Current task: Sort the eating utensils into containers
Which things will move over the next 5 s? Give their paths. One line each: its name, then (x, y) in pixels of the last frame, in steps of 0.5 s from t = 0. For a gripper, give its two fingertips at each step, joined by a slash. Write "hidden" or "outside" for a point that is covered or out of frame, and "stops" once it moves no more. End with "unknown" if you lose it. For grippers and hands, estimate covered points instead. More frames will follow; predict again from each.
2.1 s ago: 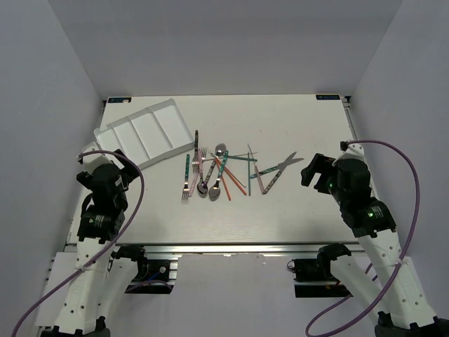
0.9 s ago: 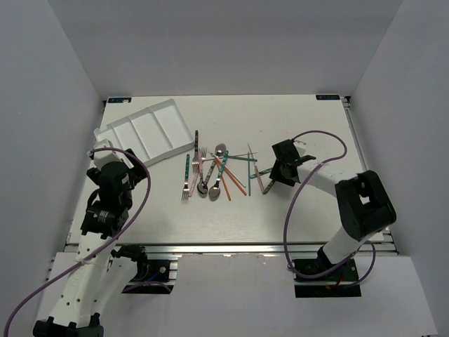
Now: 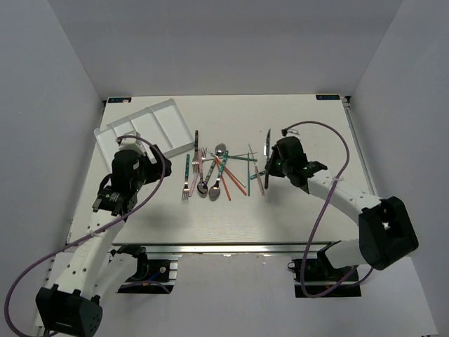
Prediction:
dark-handled knife: (267, 159) (211, 175) (203, 179) (174, 156) (142, 128) (163, 116) (169, 113) (179, 125) stops
pink-handled knife: (257, 171) (257, 171) (257, 171) (257, 171) (257, 171) (257, 171) (257, 171) (257, 170) (257, 169) (253, 168) (233, 165)
robot's left gripper: (148, 168)/(169, 162) (187, 161)/(199, 156) (194, 158)/(196, 157) (162, 139)/(162, 139) (132, 106)/(132, 106) (155, 103)/(155, 103) (159, 100)/(159, 100) (165, 110)/(174, 102) (143, 106)/(159, 93) (132, 166)/(152, 157) (138, 161)/(159, 153)
robot's right gripper: (266, 167)/(268, 167) (214, 180)/(215, 179) (204, 185)/(205, 184) (219, 173)/(237, 167) (239, 188)/(257, 182) (239, 189)/(258, 183) (238, 191)/(256, 185) (239, 191)/(257, 185) (252, 176)/(266, 174) (257, 178)/(262, 177) (259, 178)/(260, 178)

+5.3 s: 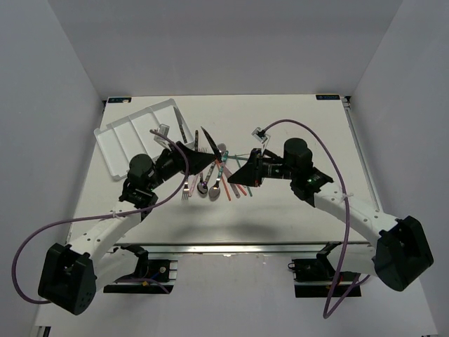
pink-handled knife: (221, 163) (217, 167) (205, 114) (166, 122) (180, 124) stops
green-handled knife: (277, 167) (277, 167) (277, 167) (277, 167) (277, 167) (277, 167) (277, 167) (276, 166) (269, 165) (235, 169) (215, 175)
robot's left gripper: (208, 154)/(216, 155) (220, 152)/(220, 152) (200, 96)/(200, 96) (159, 109)/(159, 109) (164, 109)/(171, 105) (152, 107)/(170, 96) (126, 147)/(148, 137) (138, 170)/(159, 163) (141, 170)/(162, 163) (197, 161)/(211, 156) (206, 147)/(208, 146)
robot's right gripper: (228, 178)/(228, 178) (223, 185)/(223, 185) (237, 170)/(251, 167) (252, 177)/(270, 173) (252, 180)/(270, 175) (253, 179)/(272, 176) (265, 170)/(284, 175) (261, 169)/(271, 173) (268, 174)/(268, 174) (232, 184)/(233, 183) (222, 189)/(223, 188)

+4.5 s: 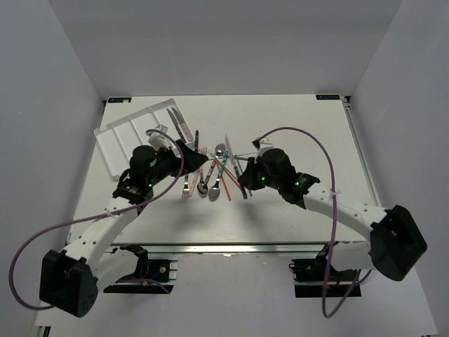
green-handled knife: (236, 168) (217, 178) (194, 147) (171, 116) (167, 116) (170, 126) (171, 129) stops
green chopstick: (244, 176) (244, 176) (244, 176) (244, 176) (244, 176) (244, 176) (244, 176) (244, 176) (245, 177) (226, 174) (211, 178)
robot's left gripper: (191, 161)/(206, 157) (205, 147)/(209, 145) (201, 137)/(201, 137) (159, 95)/(159, 95) (156, 95)/(156, 95) (152, 98)/(163, 90) (130, 110)/(148, 96) (126, 169)/(146, 158) (132, 166)/(153, 157) (191, 168)/(204, 165) (203, 159)/(208, 158)
robot's right gripper: (239, 179)/(240, 179) (223, 189)/(224, 188) (227, 179)/(246, 172) (257, 171)/(278, 171) (256, 177)/(276, 176) (255, 179)/(276, 177) (252, 180)/(265, 178) (241, 178)/(247, 176) (243, 177)/(243, 177) (222, 171)/(222, 171) (209, 183)/(209, 183)

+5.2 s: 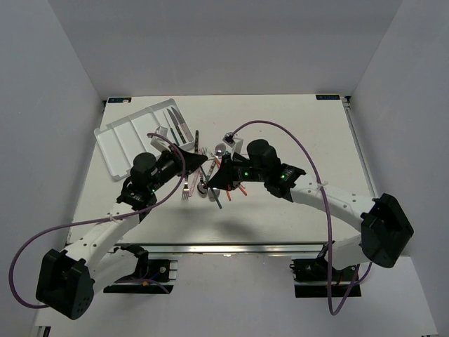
green chopstick: (208, 180) (179, 134) (157, 130) (157, 136) stops
white chopstick: (229, 170) (229, 170) (229, 170) (229, 170) (229, 170) (229, 170) (233, 168) (241, 162) (240, 157) (214, 165) (185, 152)
green chopstick: (235, 157) (235, 157) (235, 157) (235, 157) (235, 157) (235, 157) (235, 157) (236, 155) (238, 150) (239, 146) (239, 146)
green-handled spoon: (220, 176) (220, 176) (220, 176) (220, 176) (220, 176) (220, 176) (220, 178) (223, 181) (227, 183) stops
robot's left gripper: (206, 156)/(206, 156) (170, 115)/(170, 115) (131, 107)/(131, 107) (133, 121)/(148, 111) (103, 130)/(125, 116) (127, 162)/(147, 152) (131, 160)/(151, 151) (140, 155)/(158, 147) (189, 152)/(201, 149) (205, 144)/(206, 144) (168, 116)/(168, 116)
robot's right gripper: (208, 183)/(208, 183) (234, 170)/(252, 169) (244, 176)/(262, 174) (238, 170)/(257, 167) (235, 173)/(242, 170) (232, 174)/(236, 172) (234, 172)/(234, 172) (250, 170)/(250, 169) (239, 162)/(239, 162) (214, 177)/(215, 177) (225, 163)/(242, 157)

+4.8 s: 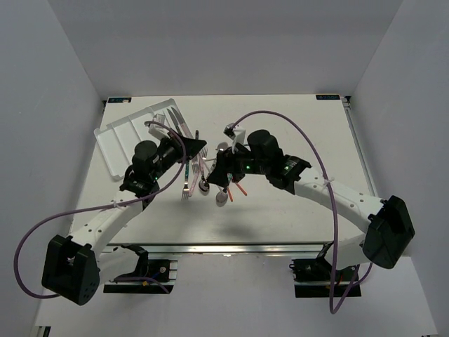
white chopstick: (208, 168) (159, 135) (147, 134) stops
white chopstick: (230, 157) (230, 157) (230, 157) (230, 157) (230, 157) (230, 157) (230, 156) (233, 156) (243, 162) (254, 167) (260, 171)
robot's left gripper: (205, 141)/(205, 141) (139, 109)/(139, 109) (133, 122)/(142, 115) (124, 116)/(141, 102) (130, 161)/(149, 151) (135, 159)/(155, 150) stops
robot's right gripper: (208, 178)/(219, 170) (234, 172)/(253, 167) (239, 172)/(257, 167) (234, 164)/(249, 154) (240, 161)/(244, 155) (239, 156)/(242, 151) (235, 157)/(237, 153) (237, 153)/(237, 153) (250, 156)/(250, 156) (264, 169)/(264, 169) (261, 176)/(264, 173)

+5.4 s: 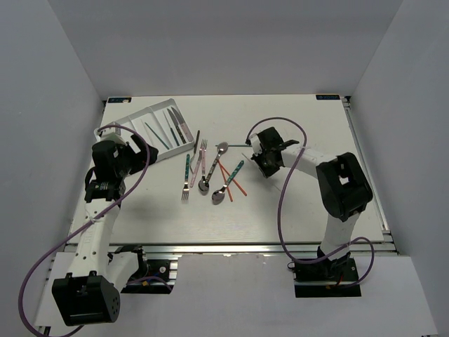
white chopstick: (262, 173) (247, 174) (226, 171) (195, 155) (158, 131) (146, 125) (148, 135) (145, 138) stops
green chopstick: (239, 146) (239, 146) (239, 146) (239, 146) (239, 146) (239, 146) (239, 146) (239, 146) (239, 146) (249, 147) (259, 149)
robot's left gripper: (138, 158)/(157, 150) (173, 154)/(188, 149) (211, 156)/(223, 151) (209, 135)/(209, 135) (133, 99)/(133, 99) (138, 112)/(139, 111) (127, 114)/(144, 102) (124, 148)/(143, 138) (137, 160)/(155, 151) (138, 160)/(156, 151) (157, 156)/(171, 150)
robot's right gripper: (266, 175)/(266, 175) (261, 169)/(261, 169) (229, 168)/(229, 168) (215, 167)/(229, 161) (237, 162)/(254, 158) (239, 165)/(256, 162) (232, 145)/(249, 138) (240, 148)/(248, 138) (246, 151)/(249, 145) (263, 150)/(263, 150) (266, 166)/(266, 166)

